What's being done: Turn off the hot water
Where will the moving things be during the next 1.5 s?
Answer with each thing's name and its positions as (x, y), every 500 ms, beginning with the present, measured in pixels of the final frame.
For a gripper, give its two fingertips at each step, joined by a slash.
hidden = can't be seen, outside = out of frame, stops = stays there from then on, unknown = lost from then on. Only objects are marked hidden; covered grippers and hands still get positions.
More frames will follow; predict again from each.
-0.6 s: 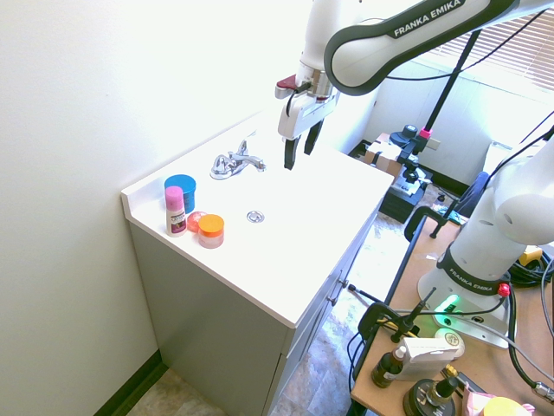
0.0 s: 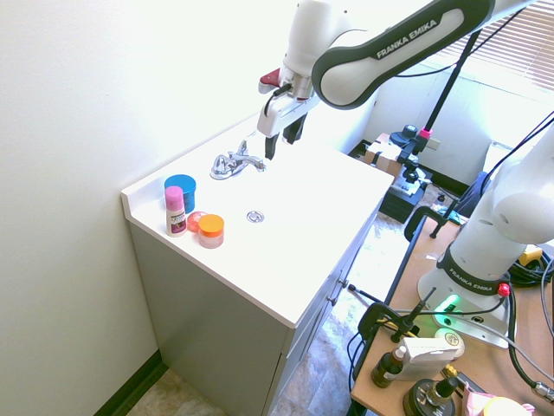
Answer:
robot gripper: (269, 159)/(290, 143) (245, 157)/(266, 140) (228, 163)/(251, 144) (214, 167)/(238, 149)

